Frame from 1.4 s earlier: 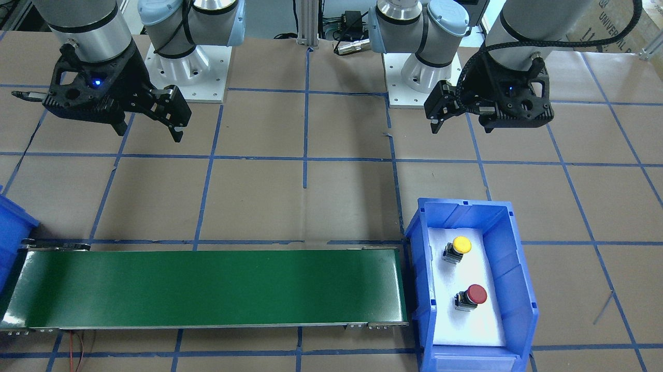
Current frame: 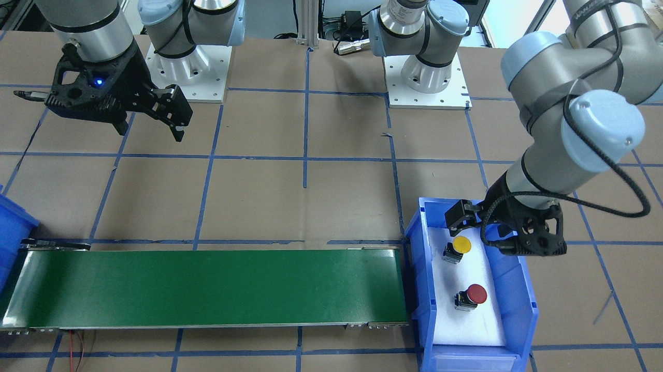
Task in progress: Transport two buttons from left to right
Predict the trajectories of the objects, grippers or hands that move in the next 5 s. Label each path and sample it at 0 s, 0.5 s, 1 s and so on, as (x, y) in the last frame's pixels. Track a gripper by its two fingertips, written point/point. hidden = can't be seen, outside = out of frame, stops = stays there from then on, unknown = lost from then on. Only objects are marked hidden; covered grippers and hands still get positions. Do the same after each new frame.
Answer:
yellow push button: (457, 249) (457, 249) (457, 249) (457, 249) (459, 249) (470, 242) (464, 241) (424, 251) (385, 261) (375, 266) (373, 270)
robot's left gripper: (497, 232)/(453, 232) (488, 257)/(446, 255) (479, 252)/(442, 250) (475, 251)/(441, 249) (469, 252)/(450, 251) (481, 247)/(462, 246) (483, 233)/(463, 233) (432, 240)/(413, 241) (390, 261)/(370, 262) (385, 264)/(365, 266) (384, 269)/(365, 271)

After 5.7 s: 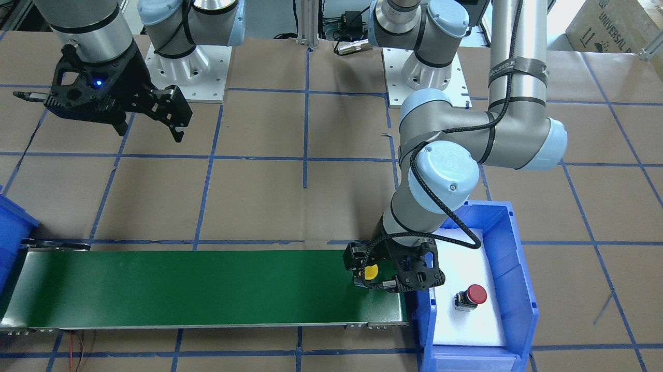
yellow push button: (370, 275) (362, 275) (354, 274) (347, 274) (341, 274) (335, 274) (329, 274) (323, 274) (317, 275) (311, 275) (305, 275)
red push button: (470, 297) (470, 297) (470, 297) (470, 297) (470, 297) (471, 297) (472, 297) (474, 290) (474, 259) (453, 252) (413, 268)
robot's left gripper: (391, 268)/(357, 273) (418, 267)/(374, 274) (477, 276)/(432, 278) (499, 279)/(456, 280) (493, 282)/(451, 284) (492, 290)/(452, 292) (489, 298)/(454, 300) (482, 298)/(466, 299) (493, 268)/(475, 269) (457, 241)/(438, 242) (404, 271)/(387, 270)

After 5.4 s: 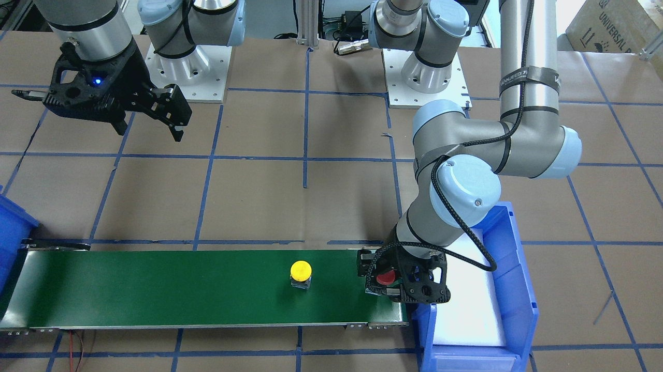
yellow push button: (300, 275) (295, 275) (289, 275) (283, 275) (277, 275) (271, 275) (265, 275) (259, 275) (252, 275) (245, 275) (239, 276)
red push button: (382, 280) (375, 280) (368, 281) (361, 281) (355, 281) (349, 281) (343, 281) (336, 281) (331, 281) (324, 281) (318, 281)
robot's left gripper: (388, 281)/(371, 281) (388, 280)/(367, 279) (423, 261)/(377, 260) (469, 188)/(421, 191) (477, 131)/(427, 133) (472, 138)/(423, 140) (469, 143)/(420, 145) stops

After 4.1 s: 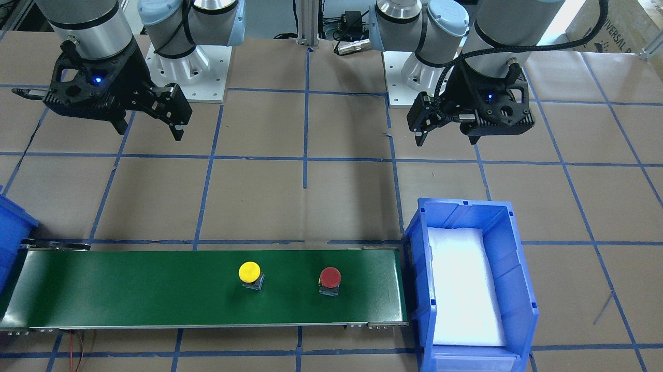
yellow push button: (251, 275) (244, 275) (238, 276) (231, 276) (224, 276) (217, 276) (211, 276) (205, 276) (197, 276) (190, 276) (183, 276)
red push button: (329, 281) (323, 281) (316, 281) (310, 281) (303, 281) (296, 281) (290, 282) (283, 282) (277, 282) (270, 282) (263, 282)
robot's left gripper: (469, 144)/(420, 145) (469, 143)/(420, 145) (467, 142)/(419, 144) (467, 142)/(419, 143) (469, 142)/(420, 144) (469, 142)/(421, 144) (470, 142)/(421, 144) (471, 141)/(422, 142) (477, 139)/(427, 142) (484, 143)/(434, 146) (495, 145)/(445, 146)

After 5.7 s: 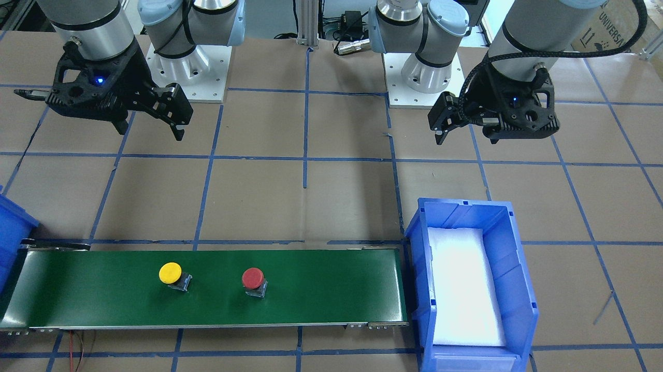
yellow push button: (174, 276) (167, 276) (161, 276) (154, 276) (147, 276) (139, 276) (132, 276) (126, 276) (119, 276) (111, 276) (105, 276)
red push button: (254, 282) (248, 282) (241, 282) (234, 282) (227, 282) (220, 282) (213, 283) (206, 283) (199, 283) (192, 283) (185, 283)
robot's left gripper: (489, 143)/(440, 144) (478, 139)/(429, 138) stops
robot's right gripper: (179, 136)/(127, 131) (180, 137)/(129, 132) (180, 138)/(129, 132) (180, 138)/(129, 132) (179, 138)/(128, 132) (178, 137)/(127, 131) (175, 137)/(123, 131) (169, 139)/(119, 132) (146, 160)/(94, 154) (91, 200)/(32, 207) (48, 222)/outside

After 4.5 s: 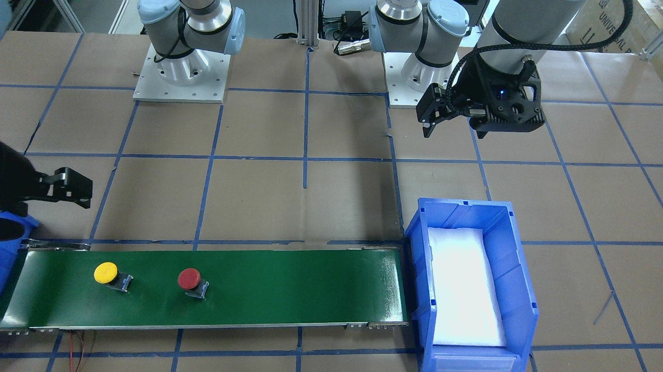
yellow push button: (111, 276) (104, 276) (97, 276) (89, 276) (81, 276) (73, 276) (65, 276) hidden hidden hidden hidden
red push button: (192, 283) (185, 283) (177, 283) (169, 283) (161, 283) (153, 284) (146, 284) (138, 284) (130, 284) (122, 284) (114, 284)
robot's right gripper: (87, 202)/(28, 209) (48, 222)/outside (45, 239)/(2, 278) (53, 251)/(23, 294) (68, 254)/(42, 297) (77, 255)/(52, 297) (80, 255)/(55, 295) (76, 264)/(58, 292) (48, 274)/(36, 291) outside outside

